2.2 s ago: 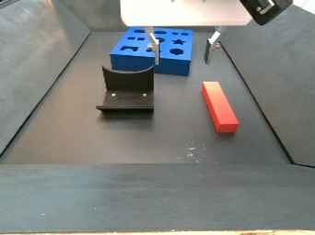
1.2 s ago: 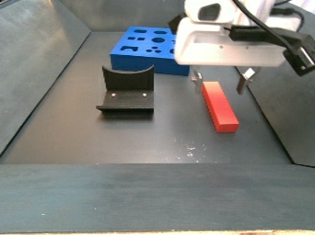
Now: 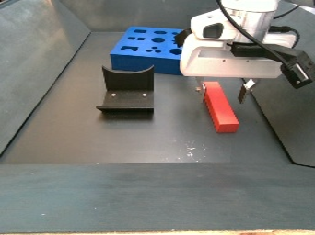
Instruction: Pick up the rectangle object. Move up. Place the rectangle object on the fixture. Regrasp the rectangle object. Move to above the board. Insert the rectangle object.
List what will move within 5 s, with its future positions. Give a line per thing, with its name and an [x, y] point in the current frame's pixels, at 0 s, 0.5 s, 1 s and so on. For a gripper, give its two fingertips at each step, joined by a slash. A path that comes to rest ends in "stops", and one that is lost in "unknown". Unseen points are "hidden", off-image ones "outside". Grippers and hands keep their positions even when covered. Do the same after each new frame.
red rectangular block: [220, 106] [220, 105] [221, 104] [223, 97] [224, 91] [226, 82] [228, 73] [233, 61] [237, 45] [231, 22] [220, 4]
gripper: [203, 101]/[237, 101] [212, 100]/[228, 100] [212, 98]/[227, 98] [213, 96]/[229, 96] [214, 84]/[230, 85] [215, 75]/[232, 76] [217, 65]/[234, 66] [221, 54]/[238, 55] [225, 37]/[244, 38] [214, 4]/[236, 7] outside

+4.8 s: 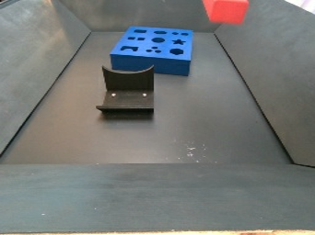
red rectangular block: [223, 6] [216, 2] [201, 5] [188, 14] [175, 24] [163, 28] [152, 28] [142, 29] [139, 39] [141, 61] [137, 66]
gripper: outside outside outside [171, 8]/[191, 10] [161, 16]/[180, 17] [151, 18]/[169, 19] [140, 19]/[159, 20] [131, 20]/[149, 20] [128, 28]/[147, 28] [130, 54]/[147, 53] [124, 71]/[140, 70]

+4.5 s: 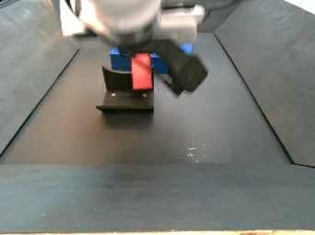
red rectangular block: [141, 61] [137, 66] [132, 70] [129, 74] stops
gripper: [130, 54]/[147, 53] [124, 71]/[140, 70] [110, 69]/[145, 69] [104, 45]/[144, 46] [100, 21]/[142, 22] outside outside outside outside outside outside

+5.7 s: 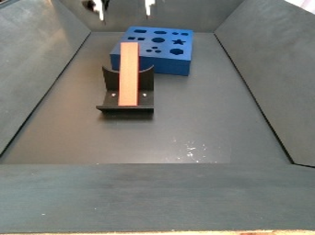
red rectangular block: [129, 74] [129, 74] [129, 73] [128, 60] [129, 37] [129, 19] [130, 1] hidden hidden hidden hidden
gripper: [108, 25]/[147, 20] [111, 50]/[146, 46] [119, 65]/[139, 64] [120, 49]/[137, 48] [119, 20]/[138, 19] outside outside outside outside outside outside

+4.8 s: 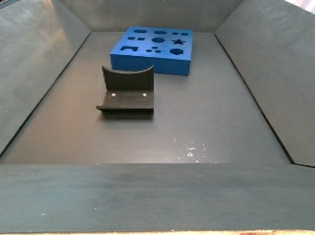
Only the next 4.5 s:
red rectangular block: hidden hidden hidden hidden hidden [144, 2] [142, 5] [141, 9] [141, 12] [142, 17]

